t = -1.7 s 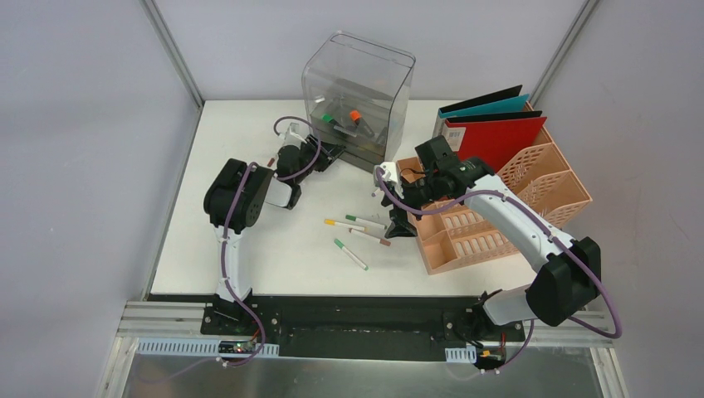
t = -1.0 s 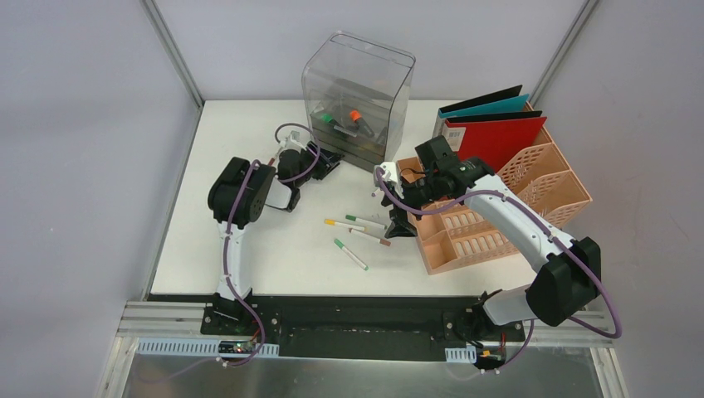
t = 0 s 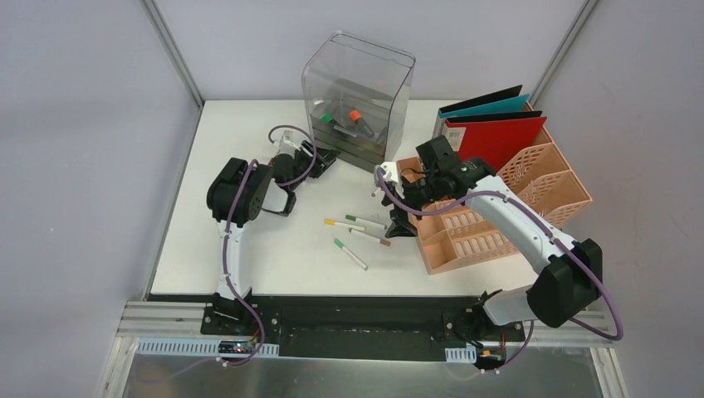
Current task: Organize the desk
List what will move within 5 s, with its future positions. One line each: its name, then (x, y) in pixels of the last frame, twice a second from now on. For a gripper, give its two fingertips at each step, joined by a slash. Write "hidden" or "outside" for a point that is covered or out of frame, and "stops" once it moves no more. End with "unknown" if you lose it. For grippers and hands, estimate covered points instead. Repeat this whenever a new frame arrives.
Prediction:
smoky plastic drawer: (351, 146) (351, 146) (349, 151) (345, 158) stops
robot's left gripper: (334, 156)/(339, 150) (337, 154)/(340, 149) (336, 153)/(336, 152) (322, 181)/(327, 175) (286, 179)/(304, 174) (278, 211)/(297, 203) (292, 237)/(308, 219) (290, 246)/(310, 227) (295, 251)/(317, 233) (303, 254)/(327, 237) (312, 254)/(337, 239)

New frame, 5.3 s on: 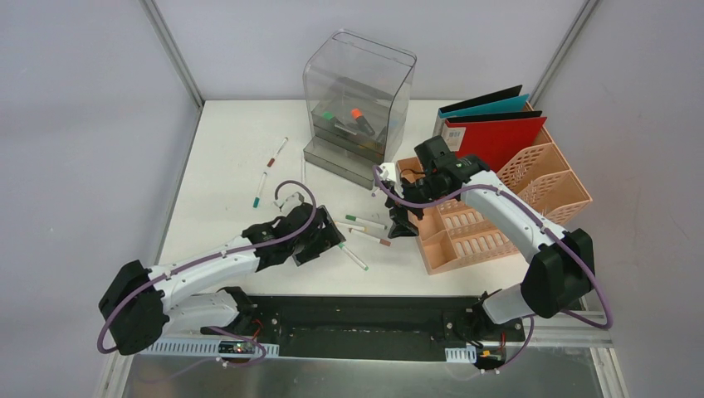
white marker with light green cap: (351, 254) (351, 254) (351, 254) (351, 254) (351, 254) (349, 254) (341, 255) (334, 246) (333, 236) (336, 216) (338, 180)
robot's left gripper: (318, 252)/(344, 238) (327, 250)/(355, 238) (328, 254)/(356, 244) (337, 256)/(366, 247) (342, 259)/(360, 253) (347, 258)/(352, 257) (337, 256)/(340, 256) (333, 248)/(336, 247) (333, 237)/(335, 236) (337, 218)/(339, 217) (340, 176)/(342, 175)

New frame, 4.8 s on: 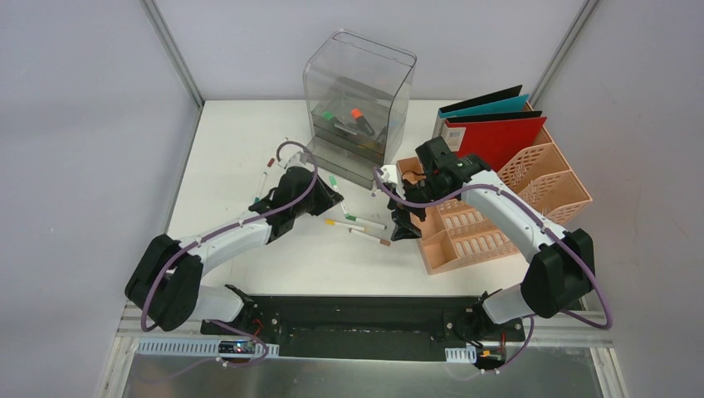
white marker with light green cap: (338, 195) (339, 149) (345, 156) stops
robot's left gripper: (339, 197)/(341, 196) (341, 151)/(343, 149) (347, 146)/(354, 134) (328, 152)/(339, 145) (296, 195)/(318, 189) (297, 217)/(317, 215) (295, 226)/(315, 225) (295, 228)/(315, 228) stops
robot's right gripper: (391, 238)/(388, 209) (392, 238)/(389, 208) (392, 238)/(389, 208) (392, 238)/(389, 208) (391, 236)/(388, 207) (400, 251)/(390, 221) (397, 205)/(383, 183) (393, 197)/(385, 188) (389, 194)/(383, 187) (388, 189)/(382, 181) (386, 189)/(381, 182)

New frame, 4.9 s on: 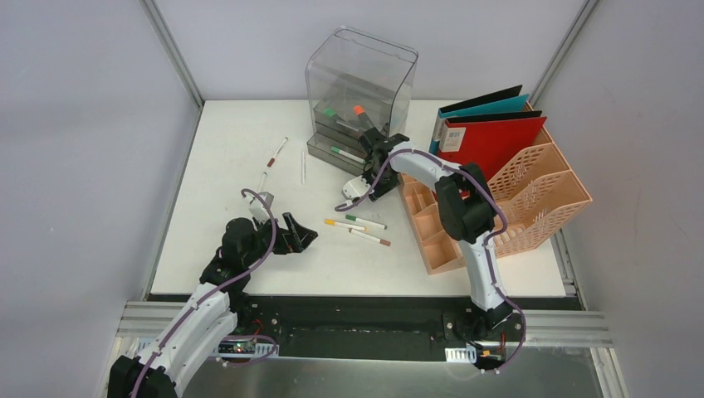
white marker with purple cap: hidden hidden (365, 191) (351, 156) (352, 161) stops
robot's left gripper: (295, 232)/(316, 232) (298, 233)/(317, 234) (296, 237)/(316, 237) (295, 240)/(315, 240) (294, 242)/(314, 241) (294, 233)/(315, 231) (270, 194)/(299, 191) (260, 155)/(293, 156) (262, 149)/(288, 148) (271, 145)/(295, 143) (275, 152)/(297, 153)
robot's right gripper: (387, 189)/(380, 181) (376, 193)/(375, 192) (359, 191)/(359, 191) (345, 144)/(345, 144) (344, 151)/(353, 134) (359, 196)/(365, 169) (398, 217)/(401, 187) (400, 222)/(401, 190) stops

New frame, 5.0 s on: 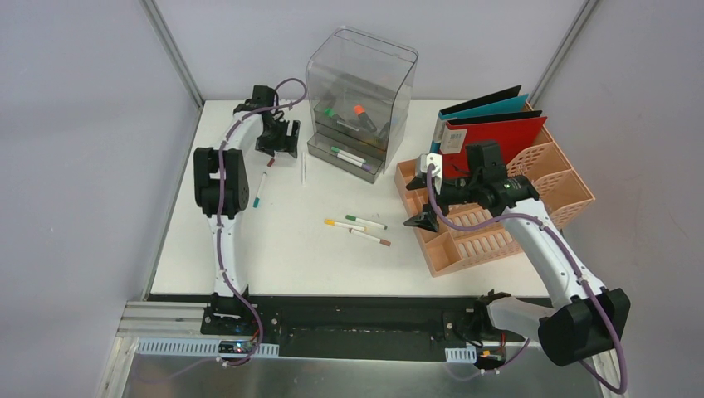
white marker with dark red cap: (277, 152) (275, 152) (276, 151) (278, 155) (280, 161) (282, 167) (293, 172) (328, 158) (339, 145) (344, 140) (348, 151)
robot's left gripper: (276, 153)/(297, 155) (275, 154)/(294, 156) (271, 144)/(293, 148) (276, 151)/(289, 154) (282, 155)/(283, 155) (284, 167)/(285, 166) (294, 174)/(295, 174) (328, 156)/(328, 156) (341, 144)/(341, 143) (347, 138)/(347, 138) (346, 147)/(353, 135)

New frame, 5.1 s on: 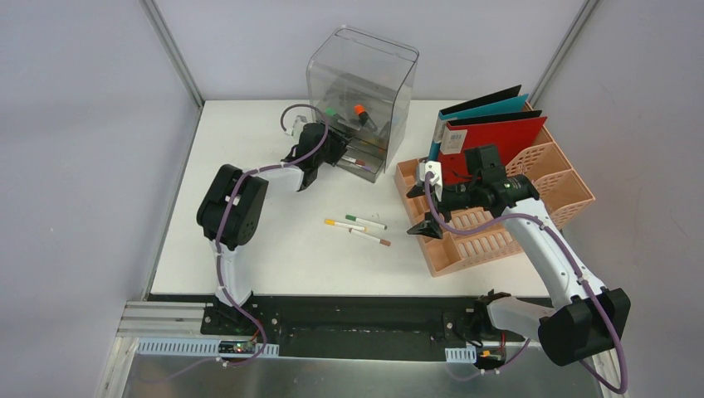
robot's left gripper: (346, 147)/(353, 135) (333, 153)/(353, 141) (303, 169)/(327, 164) (301, 191)/(322, 192) (312, 203)/(333, 204) (309, 191)/(330, 186) (299, 165)/(321, 159) (301, 170)/(317, 168) (300, 172)/(311, 171) (299, 173)/(308, 172) (299, 173)/(303, 173)

